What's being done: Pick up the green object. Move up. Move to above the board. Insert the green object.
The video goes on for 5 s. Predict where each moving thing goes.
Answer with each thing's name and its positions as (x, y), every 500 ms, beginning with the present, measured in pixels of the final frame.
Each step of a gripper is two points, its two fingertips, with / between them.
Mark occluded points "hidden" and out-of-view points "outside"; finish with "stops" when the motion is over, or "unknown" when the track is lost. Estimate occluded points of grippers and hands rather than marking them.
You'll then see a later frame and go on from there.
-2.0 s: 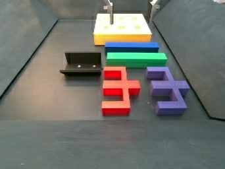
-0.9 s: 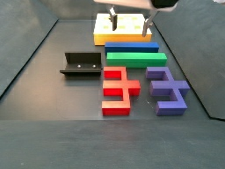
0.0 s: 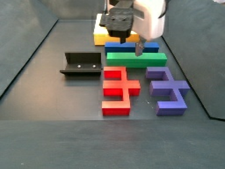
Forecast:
green bar: (136, 60) (136, 60) (136, 60) (136, 60) (136, 60) (136, 61) (135, 61) (136, 56) (136, 49) (137, 46) hidden
gripper: (122, 42)/(137, 54) (126, 46)/(134, 59) (131, 48)/(135, 61) (134, 52)/(139, 65) (134, 55)/(139, 69) (135, 59)/(137, 65) (133, 58)/(135, 64) (133, 57)/(135, 63) (134, 51)/(136, 57) (139, 19)/(142, 24) outside

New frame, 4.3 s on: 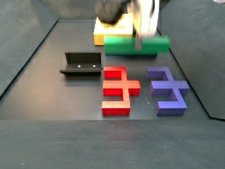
green bar: (137, 46) hidden hidden hidden hidden hidden hidden hidden hidden hidden (123, 2)
gripper: (135, 38)/(137, 44) outside outside outside outside outside outside outside outside outside outside

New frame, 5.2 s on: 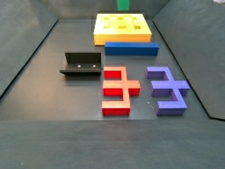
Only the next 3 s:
green bar: (123, 2) (123, 5) (123, 8) (123, 11) (124, 16) (125, 18) (129, 18)
gripper: outside (117, 1)/(126, 1) (117, 3)/(126, 2) (118, 9)/(127, 9) (119, 15)/(127, 14) (120, 17)/(128, 16) (123, 17)/(131, 16)

